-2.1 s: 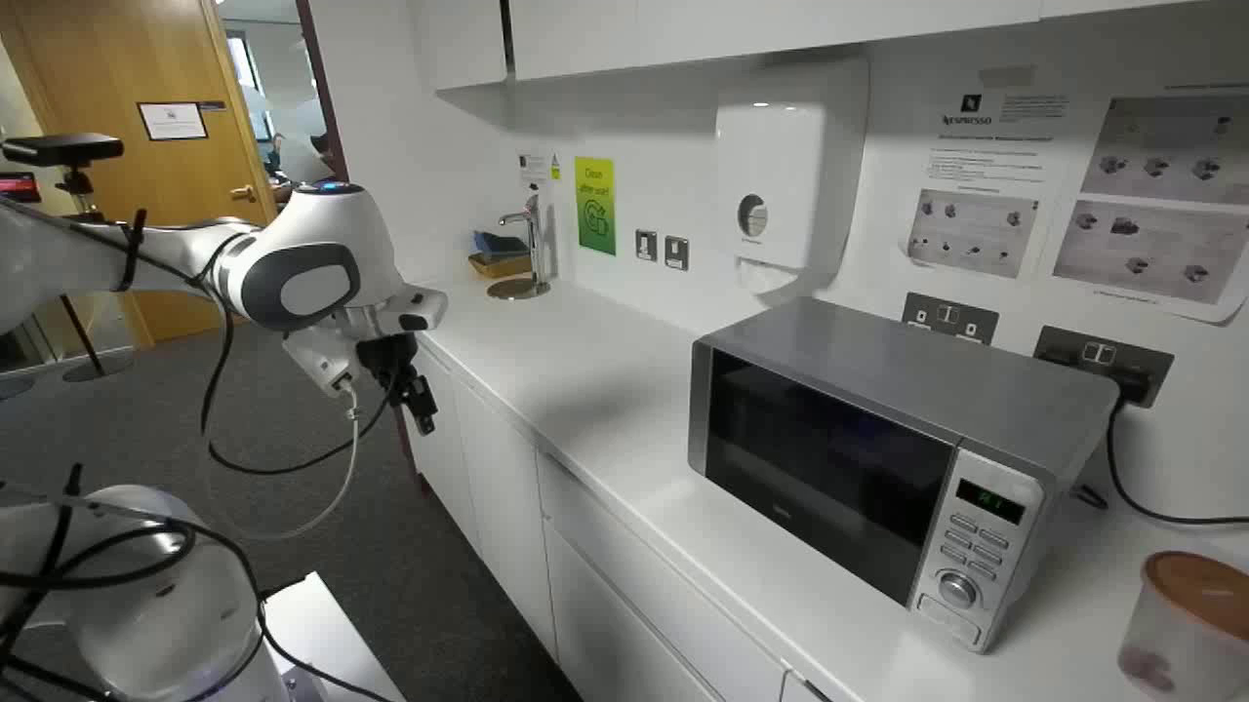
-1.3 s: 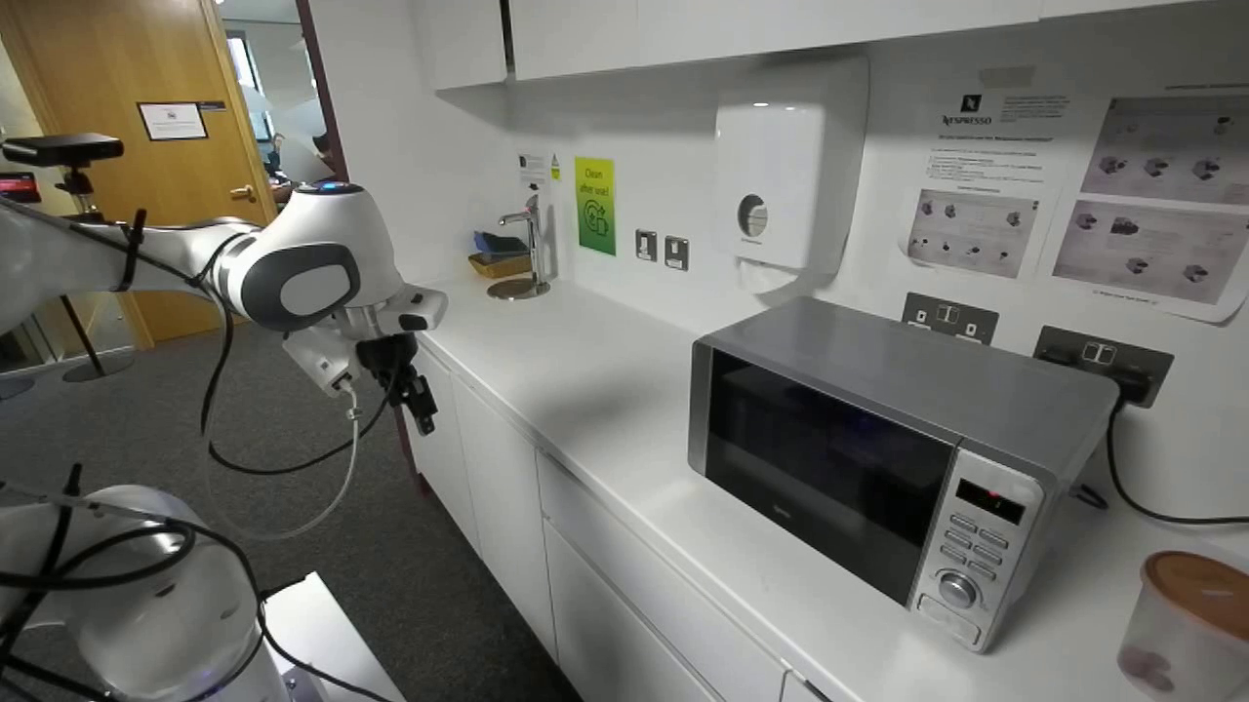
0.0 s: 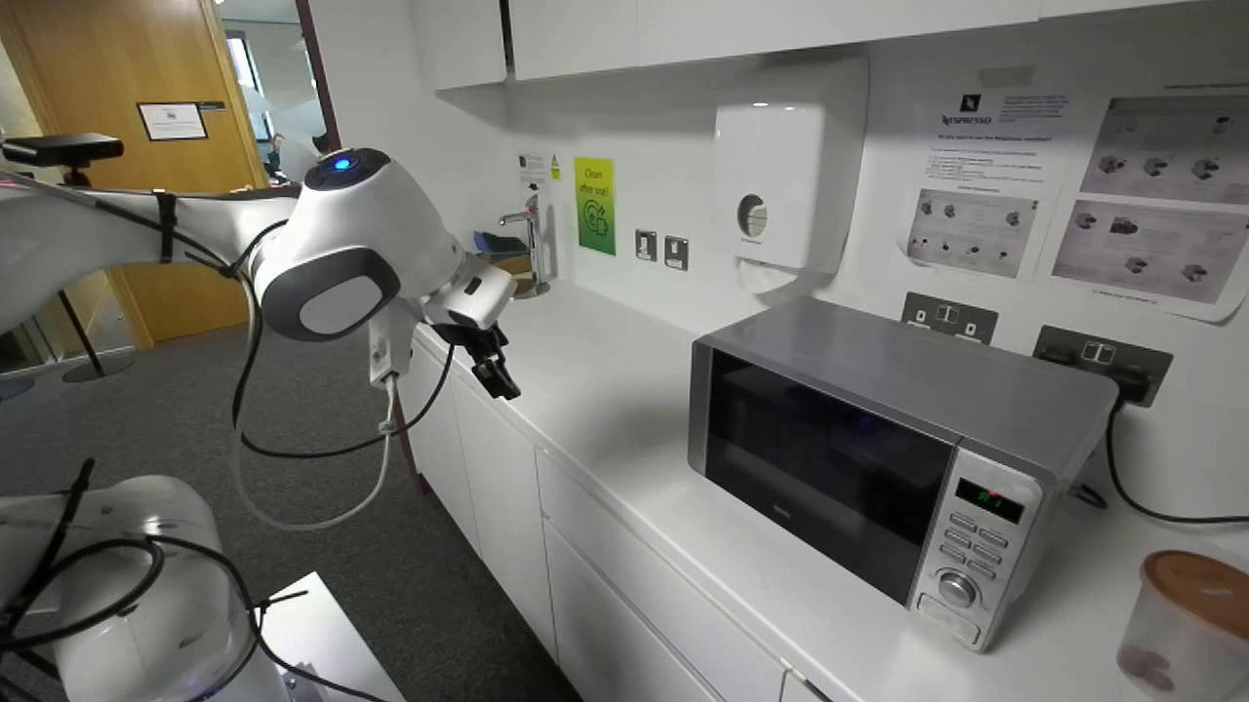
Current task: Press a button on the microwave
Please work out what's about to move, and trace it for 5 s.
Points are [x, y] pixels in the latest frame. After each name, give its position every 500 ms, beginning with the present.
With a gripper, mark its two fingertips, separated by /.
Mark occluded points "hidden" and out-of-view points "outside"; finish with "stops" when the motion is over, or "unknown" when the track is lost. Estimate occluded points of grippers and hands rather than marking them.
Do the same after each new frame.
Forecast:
gripper: [516, 394]/[504, 348] [537, 389]/[529, 339] [538, 389]/[529, 339] [586, 429]/[591, 362] [686, 450]/[703, 367] [748, 490]/[772, 409] [755, 501]/[783, 422] [754, 503]/[782, 424] [804, 529]/[851, 451] [875, 550]/[940, 479] [908, 571]/[963, 501]

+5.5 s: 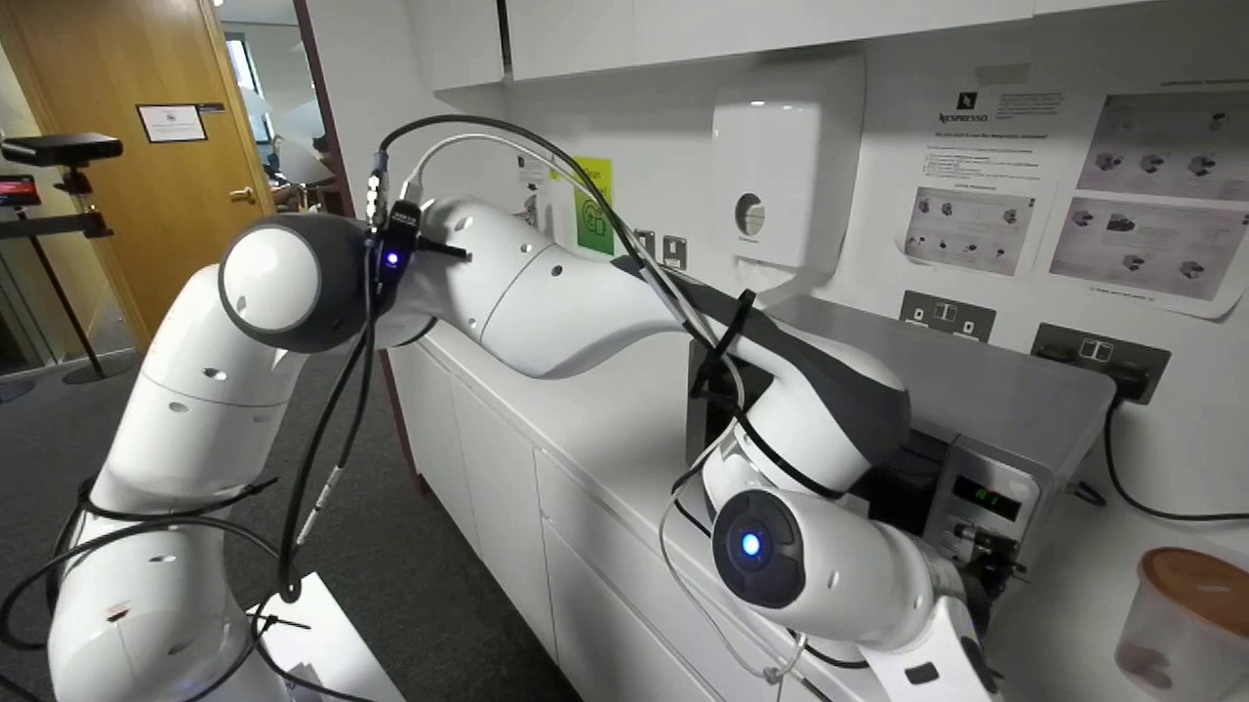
gripper: [990, 671]/[1014, 580] [1001, 615]/[1004, 516] [946, 602]/[954, 512] [933, 573]/[938, 526] [935, 563]/[938, 535] [935, 563]/[937, 535] [933, 563]/[940, 524] [940, 541]/[940, 541] [937, 556]/[937, 556] stops

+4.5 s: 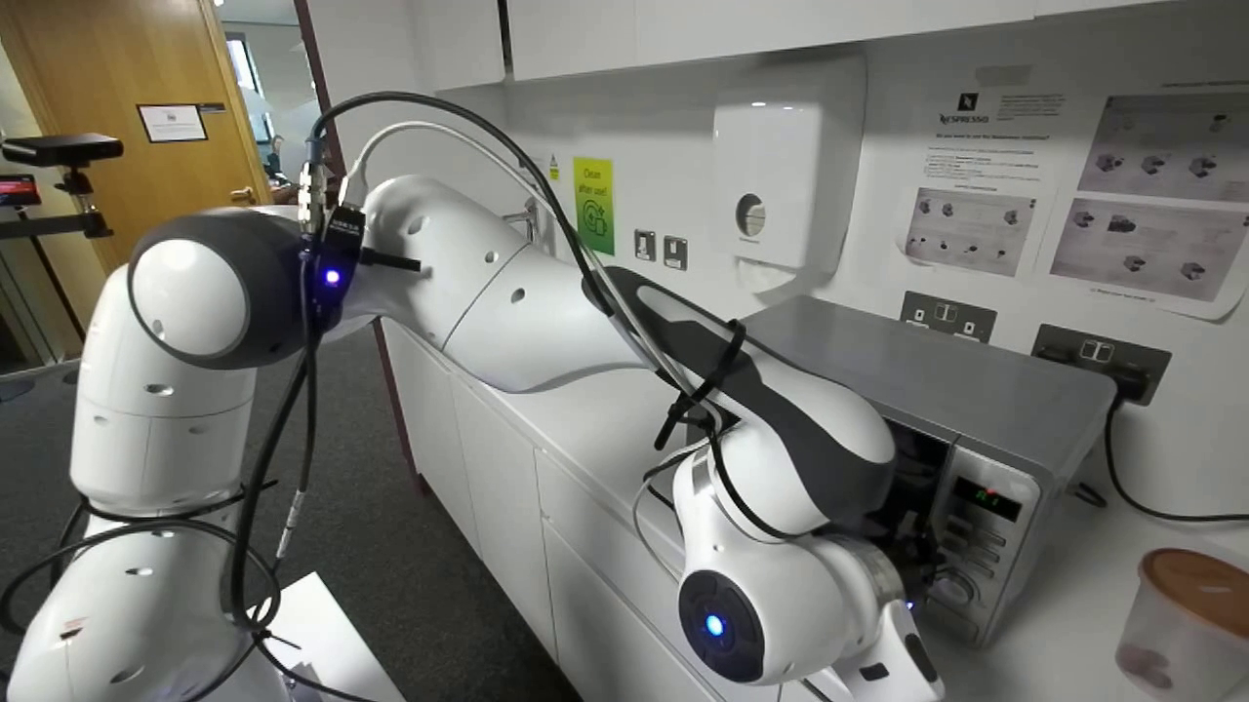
gripper: [934, 565]/[934, 565] [938, 561]/[938, 561] [940, 557]/[940, 557] [941, 563]/[941, 563] [943, 563]/[943, 563] [948, 565]/[948, 565] [927, 575]/[927, 575] [841, 562]/[841, 562] [737, 590]/[737, 590] [683, 644]/[683, 644] [633, 561]/[633, 561]

